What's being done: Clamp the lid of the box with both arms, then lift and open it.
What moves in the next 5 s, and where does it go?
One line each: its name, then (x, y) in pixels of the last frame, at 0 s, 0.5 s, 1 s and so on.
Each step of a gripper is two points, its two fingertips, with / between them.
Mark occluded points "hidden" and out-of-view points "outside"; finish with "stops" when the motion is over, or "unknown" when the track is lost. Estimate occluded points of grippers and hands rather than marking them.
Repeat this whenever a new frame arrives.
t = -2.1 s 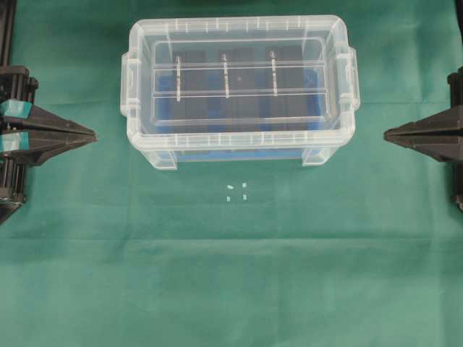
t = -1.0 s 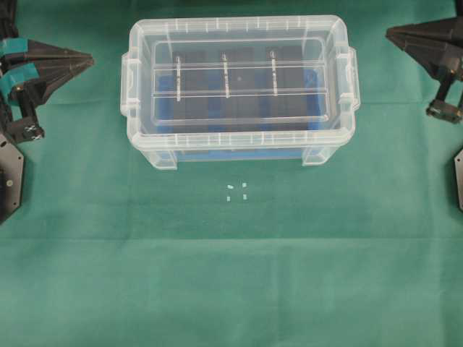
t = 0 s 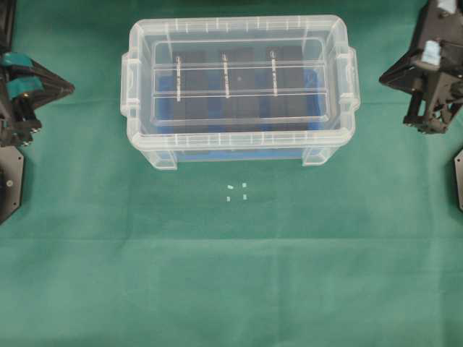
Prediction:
clear plastic lid: (239, 81) (239, 81) (239, 81) (239, 81) (239, 81) (240, 81) (240, 80) (239, 79) (238, 76) (237, 84) (238, 102)
robot's left gripper: (70, 87)/(70, 88) (73, 97)/(74, 98) (70, 103)/(70, 104) (71, 104)/(71, 105) (104, 96)/(104, 97) (125, 90)/(125, 90) (125, 89)/(125, 89) (125, 89)/(125, 89) (120, 86)/(120, 86) (118, 80)/(118, 81) (118, 85)/(118, 85)
robot's right gripper: (387, 78)/(388, 76) (394, 90)/(395, 88) (396, 91)/(396, 89) (395, 89)/(395, 86) (383, 85)/(383, 83) (361, 78)/(361, 76) (352, 78)/(353, 75) (352, 78)/(352, 75) (352, 74)/(352, 72) (356, 64)/(356, 62) (359, 70)/(359, 67)

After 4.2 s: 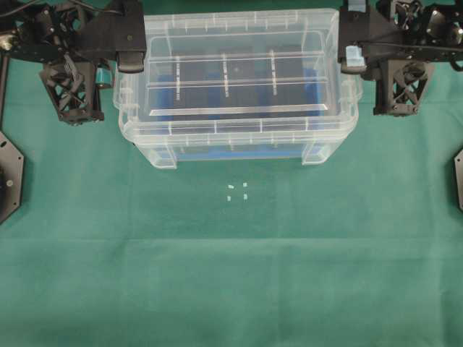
clear plastic lid: (237, 74) (238, 91) (238, 109) (238, 127) (234, 170) (229, 213) (229, 217) (229, 227) (229, 240) (229, 250) (229, 255)
robot's left gripper: (118, 83)/(119, 84) (117, 78)/(117, 79) (117, 94)/(117, 95) (113, 141)/(113, 142) (109, 186)/(109, 187) (101, 217)/(101, 218) (101, 221)/(101, 222) (112, 233)/(112, 234) (120, 244)/(119, 244) (128, 253)/(128, 254) (127, 254)/(127, 255)
robot's right gripper: (353, 70)/(353, 68) (358, 63)/(358, 61) (359, 79)/(359, 76) (359, 118)/(359, 115) (362, 166)/(362, 163) (358, 197)/(359, 195) (356, 204)/(356, 202) (348, 220)/(349, 217) (336, 237)/(337, 234) (329, 248)/(329, 246) (330, 253)/(330, 251)

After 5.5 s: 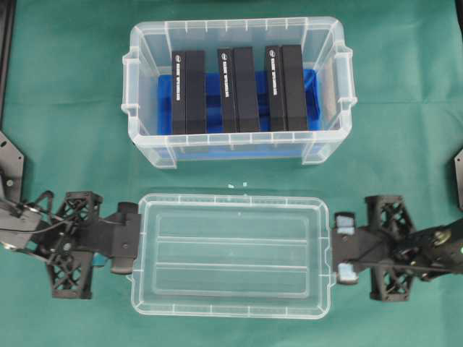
robot's left gripper: (110, 256)/(110, 257) (101, 257)/(101, 258) (115, 268)/(115, 269) (127, 284)/(127, 285) (141, 276)/(140, 277) (164, 205)/(164, 206) (153, 99)/(153, 100) (136, 61)/(136, 62) (124, 70)/(124, 71) (124, 77)/(125, 78) (124, 78)/(124, 79)
robot's right gripper: (351, 250)/(351, 248) (360, 248)/(360, 246) (350, 248)/(351, 246) (344, 258)/(344, 256) (333, 244)/(333, 241) (327, 161)/(328, 158) (357, 49)/(359, 46) (379, 19)/(380, 16) (373, 31)/(374, 29) (374, 38)/(375, 35) (373, 40)/(374, 38)

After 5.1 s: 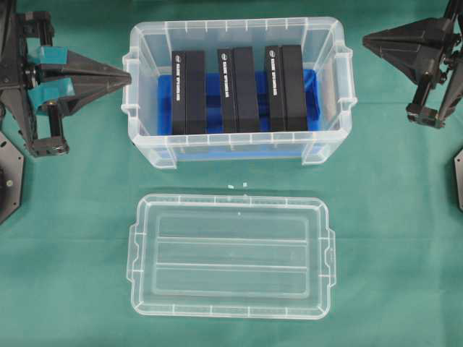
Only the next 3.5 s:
robot's left gripper: (125, 81)/(125, 82) (127, 108)/(127, 109) stops
robot's right gripper: (373, 41)/(373, 38) (367, 56)/(368, 53) (366, 64)/(366, 61) (366, 64)/(366, 62) (365, 66)/(366, 64) (364, 69)/(364, 67) stops

